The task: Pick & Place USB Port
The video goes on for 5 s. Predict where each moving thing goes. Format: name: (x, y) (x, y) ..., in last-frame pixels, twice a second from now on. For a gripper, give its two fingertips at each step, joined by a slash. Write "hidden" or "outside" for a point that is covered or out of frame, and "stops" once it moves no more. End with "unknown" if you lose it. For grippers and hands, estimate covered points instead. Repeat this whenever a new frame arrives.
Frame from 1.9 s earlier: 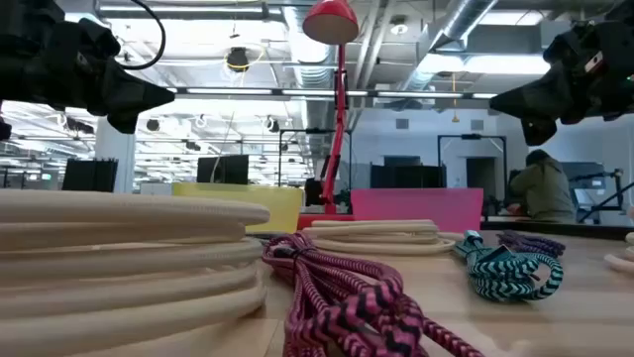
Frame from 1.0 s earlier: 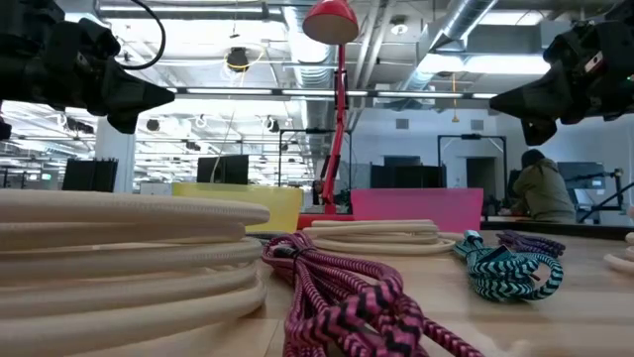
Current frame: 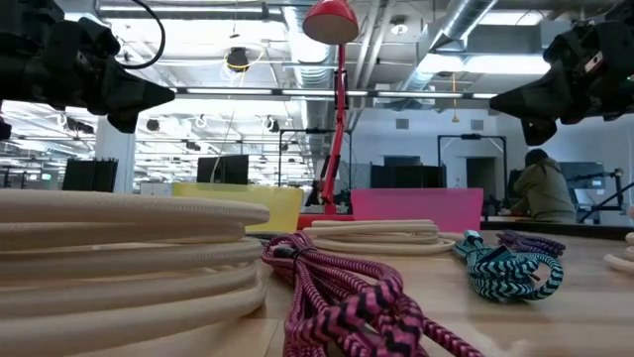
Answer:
robot's left gripper: (173, 98)/(173, 97) (173, 97)/(173, 97) (173, 97)/(173, 97) (176, 63)/(176, 62) (192, 34)/(192, 33) (225, 47)/(225, 46) (213, 53)/(213, 53) (213, 33)/(213, 32) (213, 33)/(213, 33) (213, 33)/(213, 33) (210, 28)/(210, 27)
robot's right gripper: (491, 106)/(491, 106) (490, 106)/(490, 106) (490, 106)/(490, 106) (490, 56)/(490, 56) (488, 24)/(488, 24) (494, 77)/(494, 77) (500, 95)/(500, 95) (465, 57)/(465, 57) (491, 90)/(491, 90) (524, 90)/(524, 90) (526, 158)/(543, 159)

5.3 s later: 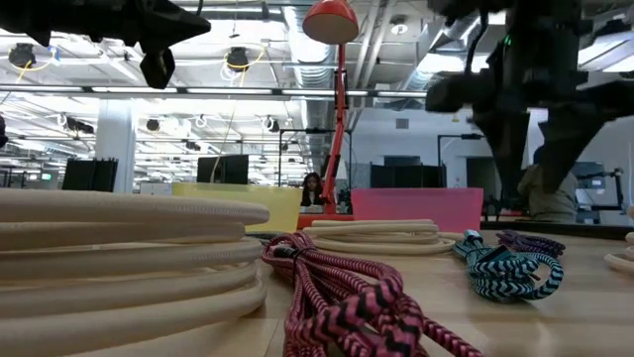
purple braided cable: (531, 244) (531, 244) (527, 244) (517, 244) (507, 234) (488, 191) (468, 148) (448, 122) (427, 164) hidden hidden
robot's right gripper: (510, 197)/(546, 198) (517, 243)/(550, 242) (509, 256)/(534, 255) (490, 254)/(512, 254) (485, 253)/(507, 253) (497, 253)/(499, 253) (493, 182)/(494, 182) (443, 115)/(443, 115) (417, 157)/(417, 157) (420, 209)/(420, 209) (416, 212)/(420, 211)

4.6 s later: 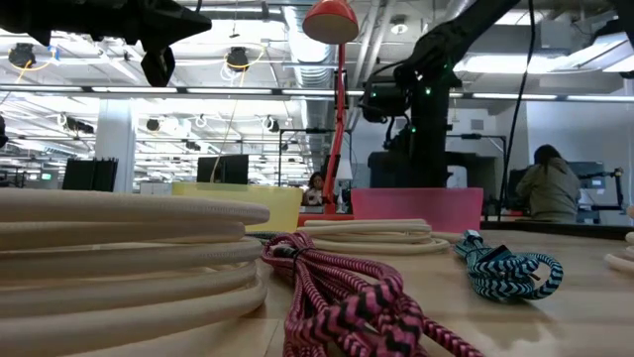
robot's left gripper: (211, 26)/(211, 25) (211, 26)/(211, 25) (211, 26)/(211, 25) (211, 25)/(211, 24) (202, 32)/(202, 32) (147, 48)/(147, 48) (108, 99)/(98, 93) (109, 156)/(88, 149) (91, 196)/(69, 193) (96, 204)/(79, 202) (83, 230)/(65, 230)
robot's right gripper: (419, 213)/(419, 213) (415, 210)/(421, 209) (394, 154)/(402, 156) (393, 104)/(401, 109) (381, 87)/(387, 94) (400, 35)/(404, 41) (414, 12)/(418, 17) (420, 10)/(424, 16) (434, 9)/(437, 15) outside/(445, 2) outside

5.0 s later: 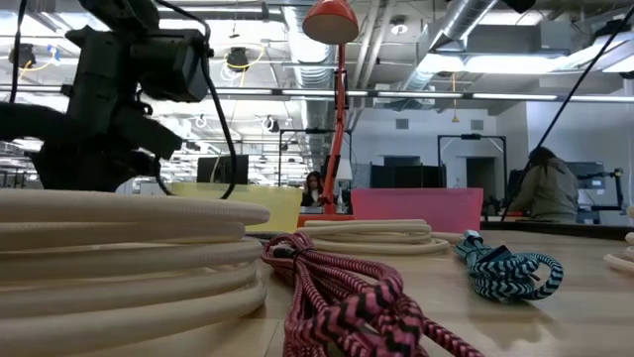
coiled white cable: hidden hidden (92, 140) (174, 75) (210, 97) (235, 141) (244, 173) (235, 193) hidden hidden hidden
robot's left gripper: (83, 230)/(65, 230) (76, 231)/(73, 231) (115, 161)/(112, 160) (197, 79)/(197, 77) (217, 94)/(218, 94) (231, 141)/(232, 141) (226, 171)/(227, 171) (209, 187)/(211, 187) (197, 214)/(199, 214) (214, 188)/(220, 187) (224, 109)/(228, 105)
robot's right gripper: outside outside outside outside/(444, 3) (438, 8)/(442, 14) stops

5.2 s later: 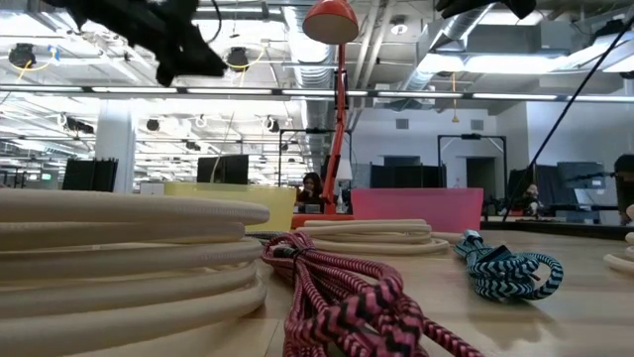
coiled white cable: (373, 237) (373, 237) (373, 237) (373, 237) (373, 237) (373, 237) (374, 238) (371, 204) (344, 87) (323, 42) (317, 34)
robot's left gripper: (223, 74)/(226, 69) (223, 25)/(221, 14) (221, 9)/outside (220, 6)/outside (220, 7)/outside (220, 7)/outside (220, 7)/outside (220, 7)/outside (220, 8)/outside (250, 25)/(251, 9) (271, 23)/(272, 6)
robot's right gripper: (439, 9)/(443, 14) outside/(429, 4) (402, 13)/(405, 22) (383, 82)/(390, 89) (402, 154)/(419, 161) (405, 200)/(433, 205) (405, 248)/(426, 248) (413, 231)/(415, 231) (372, 106)/(373, 106) (344, 54)/(344, 54) (343, 52)/(344, 52)

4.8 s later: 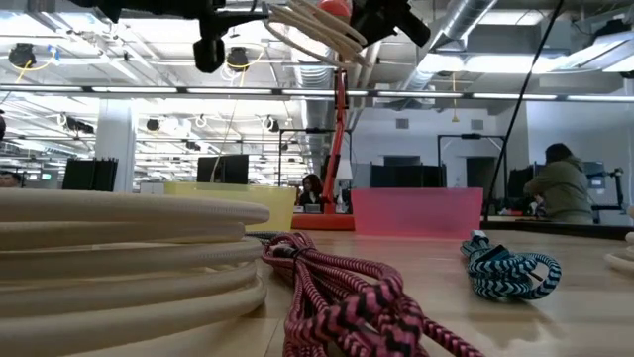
coiled white cable: (316, 33) (319, 35) (315, 30) (309, 26) (303, 24) (298, 39) (284, 76) (263, 110) (240, 144) (222, 172) (224, 176)
robot's left gripper: (268, 16)/outside (271, 24)/(272, 8) (271, 25)/(272, 8) (272, 23)/(272, 7) (272, 21)/(272, 9) (272, 19)/(272, 18) (267, 45)/(267, 44) (230, 103)/(230, 103) (209, 129)/(209, 129) (204, 160)/(205, 159) (199, 166)/(208, 157)
robot's right gripper: (344, 54)/(344, 54) (347, 57)/(347, 57) (344, 53)/(345, 54) (337, 44)/(338, 45) (332, 40)/(332, 40) (332, 35)/(337, 40) (391, 13)/(396, 22) (410, 7)/(415, 15) (411, 19)/(417, 26) stops

